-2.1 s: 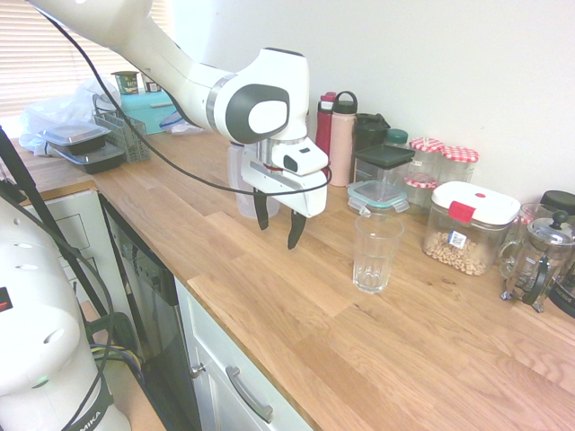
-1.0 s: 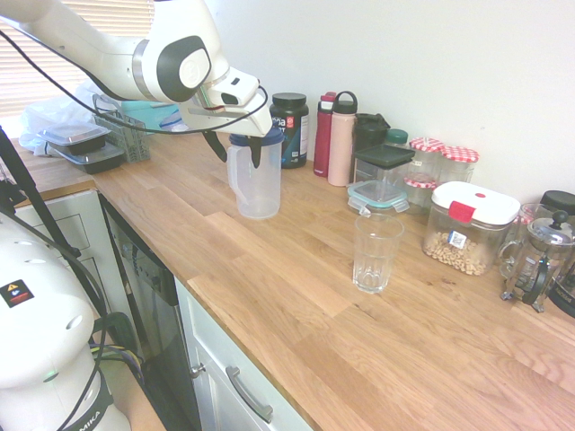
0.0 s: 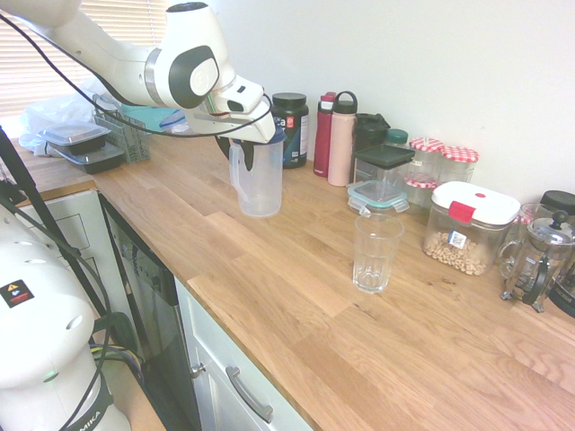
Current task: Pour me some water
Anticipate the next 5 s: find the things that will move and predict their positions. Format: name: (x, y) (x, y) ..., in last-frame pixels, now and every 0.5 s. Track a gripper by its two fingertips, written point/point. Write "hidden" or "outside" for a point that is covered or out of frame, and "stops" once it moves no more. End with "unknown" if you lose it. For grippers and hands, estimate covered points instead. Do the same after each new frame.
clear plastic pitcher with blue lid: (258, 171) (259, 169) (260, 166) (253, 159) (241, 167) (257, 205) (301, 234) (355, 255) (402, 268) (415, 243) (408, 244)
gripper: (251, 165)/(236, 162) (246, 164)/(244, 164) (245, 162)/(243, 162) (232, 163)/(230, 162) (217, 156)/(214, 155) (219, 190)/(216, 188) (265, 273)/(261, 270) (354, 232)/(349, 231) (399, 225)/(394, 225) (408, 183)/(403, 184) (398, 188)/(393, 189)

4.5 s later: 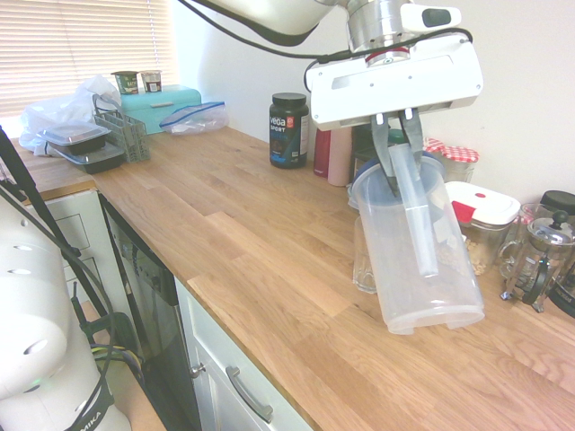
clear plastic pitcher with blue lid: (416, 242) (408, 244) (399, 249) (391, 255) (354, 223) (315, 189) (280, 158) (271, 146) (264, 148) (259, 162) (258, 167)
gripper: (407, 184)/(402, 185) (398, 188)/(393, 189) (404, 196)/(399, 197) (397, 228)/(392, 227) (374, 239)/(370, 239) (313, 214)/(308, 214) (264, 145)/(261, 145) (259, 134)/(257, 133) (234, 143)/(233, 142) (236, 158)/(234, 157) (239, 161)/(237, 160)

